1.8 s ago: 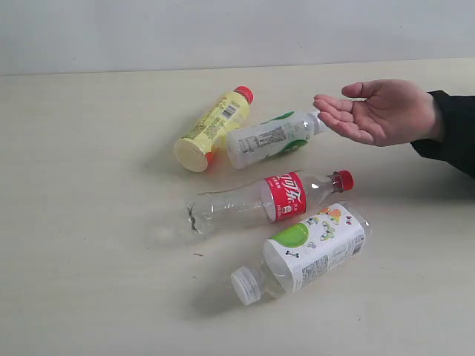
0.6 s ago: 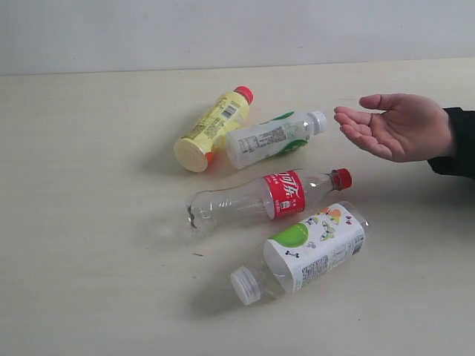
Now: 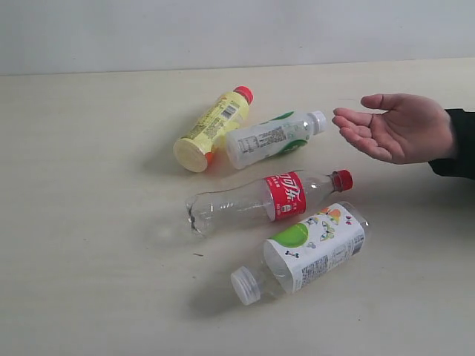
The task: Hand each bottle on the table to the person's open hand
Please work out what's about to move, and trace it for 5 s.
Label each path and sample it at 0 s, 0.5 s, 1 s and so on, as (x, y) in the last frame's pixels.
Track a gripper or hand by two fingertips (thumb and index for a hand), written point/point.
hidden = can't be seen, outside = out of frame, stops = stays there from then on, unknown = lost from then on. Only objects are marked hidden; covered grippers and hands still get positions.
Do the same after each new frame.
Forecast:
clear cola bottle with red label: (266, 201) (266, 201) (266, 201) (266, 201) (266, 200) (266, 193) (279, 150) (315, 71) (349, 66) (366, 97) (379, 118)
person's hand: (361, 101)/(334, 111) (361, 102)/(331, 113) (361, 103)/(329, 115) (359, 104)/(326, 117) (356, 105)/(325, 118) (355, 104)/(324, 118) (355, 102)/(324, 116) (355, 101)/(326, 114) (357, 103)/(327, 117) (359, 104)/(328, 120) (360, 104)/(330, 119)
robot's left gripper: outside (97, 72)/(98, 72) (209, 137)/(239, 189) (226, 163)/(251, 220) (226, 191)/(245, 245) (229, 206)/(239, 234) (218, 170)/(229, 200) (275, 113)/(315, 120) (367, 79)/(407, 50) (391, 140)/(425, 114) (395, 160)/(425, 135)

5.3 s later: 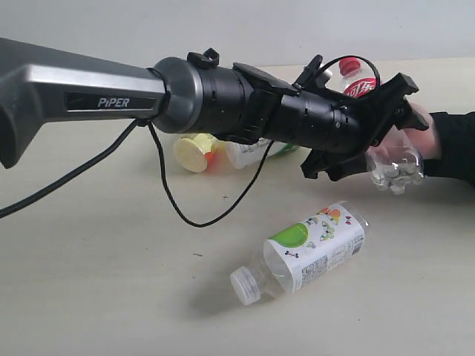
clear cola bottle with red label: (380, 126) (386, 125) (386, 126) (393, 122) (424, 103) (455, 84) hidden hidden hidden hidden hidden
person's hand: (361, 104)/(332, 119) (363, 103)/(333, 117) (364, 102)/(332, 114) (373, 98)/(339, 109) (411, 80)/(376, 92) (449, 63)/(413, 75) outside outside (398, 120)/(376, 139) (374, 134)/(349, 151) (358, 143)/(331, 158)
robot's left gripper: (392, 169)/(446, 130) (395, 172)/(450, 134) (381, 171)/(432, 132) (297, 125)/(338, 104) (216, 83)/(249, 114) (247, 70)/(277, 108) (260, 101)/(284, 141) (261, 123)/(283, 162) (263, 127)/(280, 156) (263, 126)/(281, 158) (261, 141)/(276, 168)

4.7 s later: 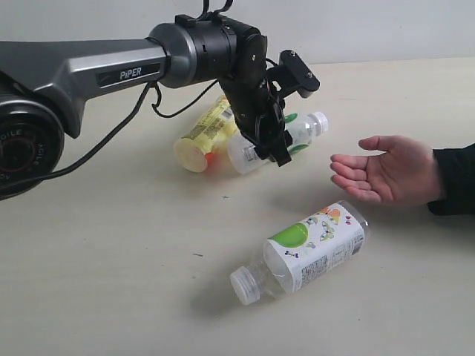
white bottle with green markings: (275, 142) (281, 139) (278, 96) (335, 129) (386, 114) (385, 148) (392, 146) (397, 145) hidden hidden hidden
person's hand: (358, 143)/(331, 158) (358, 143)/(330, 158) (358, 141)/(327, 156) (361, 142)/(325, 156) (361, 139)/(323, 152) (364, 141)/(327, 156) (376, 131)/(345, 142) (386, 123)/(359, 130) outside outside (392, 100)/(373, 123)
robot's left gripper: (262, 129)/(280, 160) (261, 136)/(278, 164) (260, 104)/(290, 124) (313, 139)/(359, 153) (373, 141)/(427, 128) (378, 176)/(434, 160) (373, 171)/(447, 153) (333, 122)/(410, 112) (236, 102)/(293, 130) (189, 118)/(232, 159) (228, 137)/(266, 180)

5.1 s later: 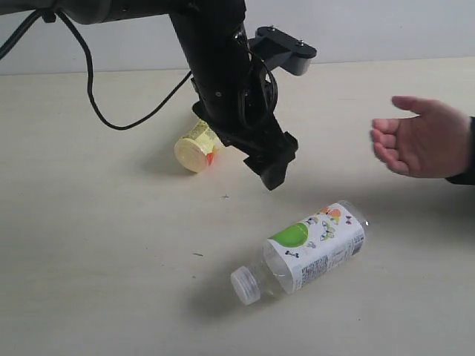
clear bottle with butterfly label: (304, 251) (304, 251) (304, 251) (304, 251) (304, 251) (294, 252) (336, 196) (378, 146) (380, 138) (376, 141) (365, 143)
person's hand: (392, 100)/(373, 123) (361, 117)/(336, 132) (343, 127)/(315, 137) (343, 126)/(316, 137) (343, 123)/(317, 135) (343, 121)/(319, 133) (345, 121)/(317, 133) (346, 122)/(313, 133) (346, 123)/(312, 137) (346, 123)/(313, 140) (349, 121)/(315, 138)
robot's left gripper: (235, 144)/(275, 186) (259, 161)/(281, 180) (304, 197)/(323, 218) (293, 201)/(346, 261) (286, 224)/(334, 284) (281, 245)/(310, 283) (329, 174)/(381, 193) (381, 139)/(439, 136) (369, 142)/(417, 127) (363, 153)/(417, 133) (350, 157)/(419, 134)

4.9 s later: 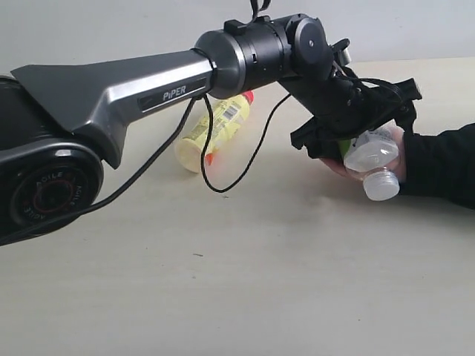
person's hand: (349, 121)/(315, 139) (351, 119)/(313, 134) outside outside outside outside (366, 121)/(328, 149) (368, 115)/(331, 141) (369, 109)/(334, 132) stops
robot's left gripper: (352, 161)/(420, 138) (332, 126)/(407, 113) (316, 64)/(318, 64) (207, 36)/(209, 36) (154, 54)/(156, 55) (160, 74)/(162, 74) (160, 74)/(162, 74) (168, 63)/(170, 64) outside outside (206, 70)/(219, 73)

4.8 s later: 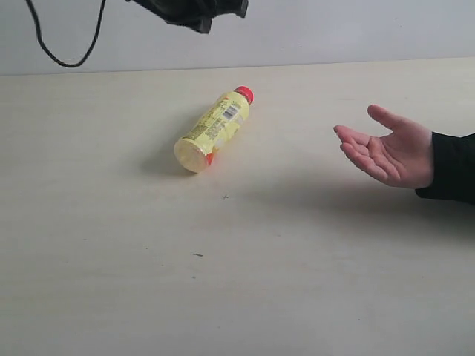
yellow bottle with red cap: (213, 130) (210, 129) (208, 128) (204, 114) (250, 124) (338, 135) (369, 146) (379, 160) (375, 163) (388, 153) hidden
person's hand: (369, 108)/(334, 128) (368, 109)/(333, 131) (367, 111)/(332, 133) (367, 113)/(331, 135) (365, 115)/(330, 139) (366, 118)/(330, 142) (366, 124)/(329, 151) (367, 133)/(332, 161) (367, 133)/(331, 160) (380, 121)/(345, 141) outside
robot's left gripper: (210, 33)/(212, 33) (189, 91)/(238, 107) (196, 126)/(228, 138) (193, 112)/(227, 125) (236, 121)/(276, 137) (314, 138)/(368, 137) (358, 153)/(413, 139) (360, 172)/(412, 158) (354, 171)/(425, 155) (343, 135)/(423, 125) (342, 155)/(344, 156)

